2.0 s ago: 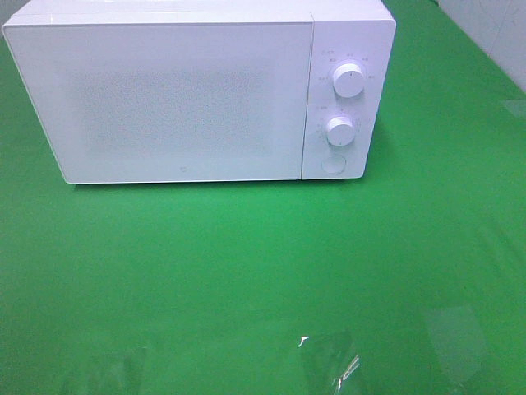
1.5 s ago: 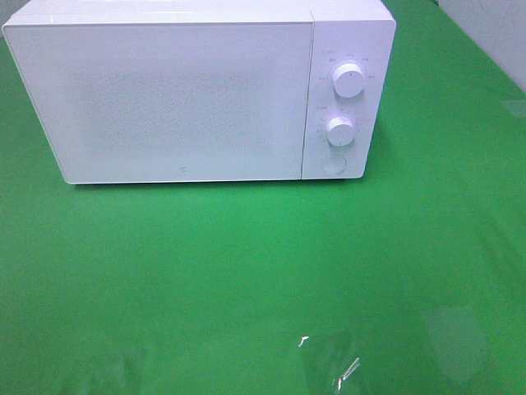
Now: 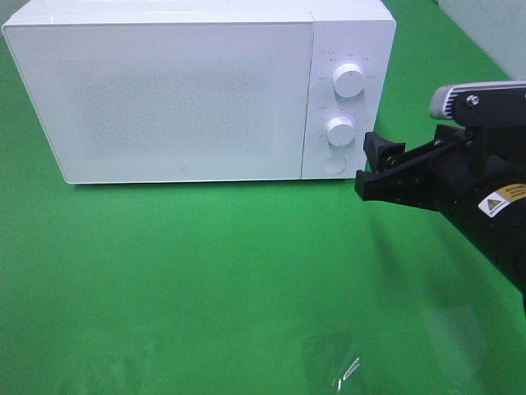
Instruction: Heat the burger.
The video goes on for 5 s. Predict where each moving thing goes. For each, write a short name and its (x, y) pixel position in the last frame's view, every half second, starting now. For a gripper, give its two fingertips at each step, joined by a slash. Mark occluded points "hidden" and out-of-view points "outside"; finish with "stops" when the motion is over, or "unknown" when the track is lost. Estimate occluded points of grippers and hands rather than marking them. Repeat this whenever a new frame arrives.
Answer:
white microwave door: (168, 103) (168, 103) (168, 103) (168, 103) (168, 103) (168, 103) (168, 103) (168, 103) (168, 103) (168, 103) (147, 139)
right gripper: (366, 142)/(371, 137) (343, 141)/(348, 135) (350, 141)/(354, 135) (345, 162)/(347, 155) (340, 183)/(340, 177) (342, 180)/(342, 174) (341, 165)/(341, 159) (335, 165)/(335, 159) (332, 164)/(332, 159) stops

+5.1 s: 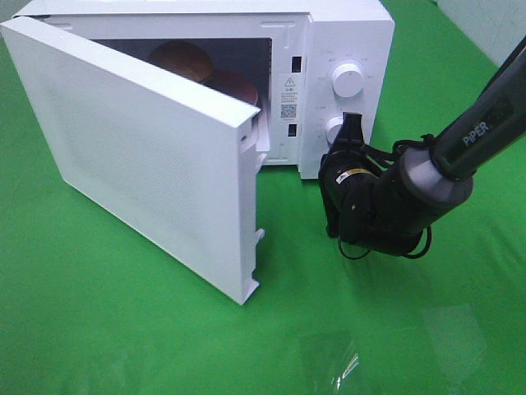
white microwave door: (140, 151) (92, 179) (88, 183) (84, 186) stops
right gripper: (330, 164)/(330, 158) (330, 164)/(330, 158) (332, 159)/(332, 153) (334, 154)/(334, 148) (330, 156)/(329, 151) (325, 179)/(325, 174) (343, 181)/(344, 177) (361, 184)/(363, 181) (373, 186)/(377, 183) (377, 187)/(381, 184) (381, 187)/(385, 185)

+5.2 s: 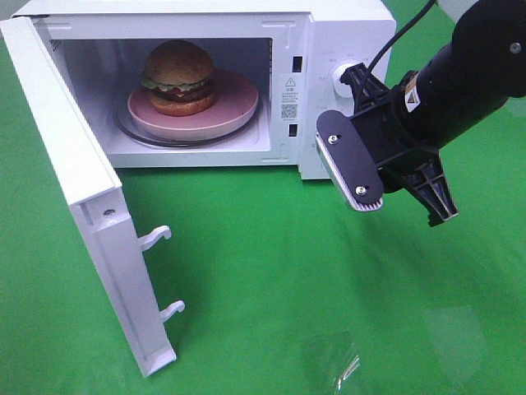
pink plate: (193, 105) (193, 105) (193, 105) (193, 105) (193, 105) (193, 105) (193, 105) (194, 105) (197, 109) (199, 112) (201, 119)
burger: (178, 78) (178, 78) (178, 78) (178, 78) (178, 78) (178, 78) (178, 78) (179, 79) (183, 82) (187, 86) (185, 94)
right gripper: (382, 188)/(387, 185) (347, 196)/(356, 190) (299, 165)/(316, 152) (270, 162)/(281, 140) (242, 160)/(247, 129) (217, 158)/(217, 119) (209, 159)/(211, 117) (206, 159)/(209, 118) (210, 153)/(213, 124) (214, 147)/(216, 129) (223, 147)/(223, 135)

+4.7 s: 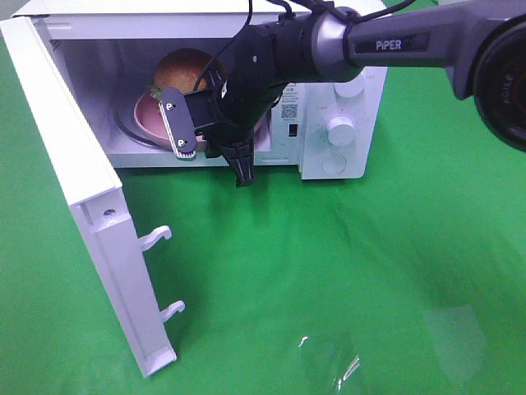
pink plate: (201, 114) (201, 123) (194, 132) (209, 155) (249, 173) (296, 184) (355, 191) (431, 193) (503, 202) (524, 219) hidden
burger: (188, 87) (182, 99) (176, 109) (188, 132) (228, 145) (277, 150) (339, 155) (423, 159) (500, 170) (524, 185) hidden
right gripper: (215, 145)/(217, 132) (228, 149)/(228, 137) (234, 160)/(233, 146) (255, 179)/(252, 165) (307, 194)/(305, 180) (364, 211)/(362, 195) (425, 222)/(424, 205) (492, 225)/(492, 209) (524, 236)/(524, 219) (524, 260)/(524, 243) (524, 287)/(524, 272)

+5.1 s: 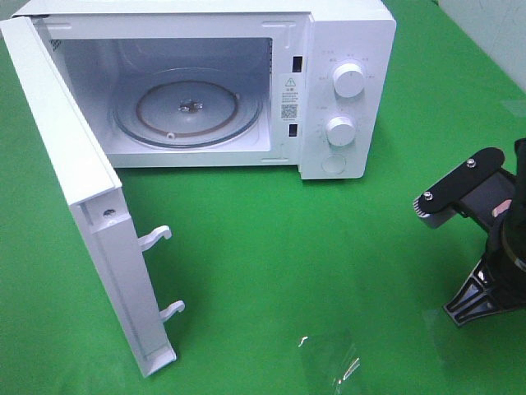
right gripper: (524, 292)/(524, 277) (524, 314)/(524, 299) (524, 321)/(524, 306) (510, 322)/(524, 300) (471, 308)/(512, 276) (435, 281)/(476, 246) outside outside outside outside outside

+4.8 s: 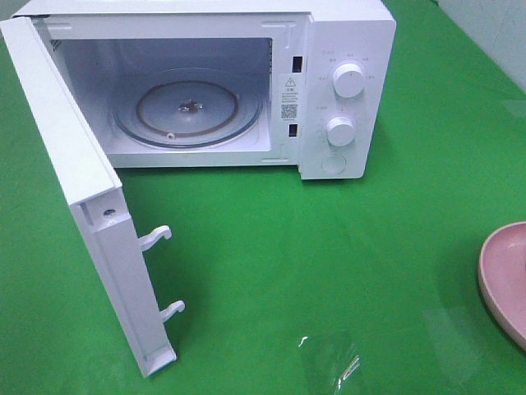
white microwave door: (84, 186) (84, 186) (84, 186) (84, 186) (84, 186) (84, 186) (84, 186) (84, 186) (84, 186) (119, 166) (160, 126)
left gripper: outside outside outside outside outside outside outside outside (0, 129)/(2, 134) (51, 115)/(55, 121) (118, 103)/(122, 109)

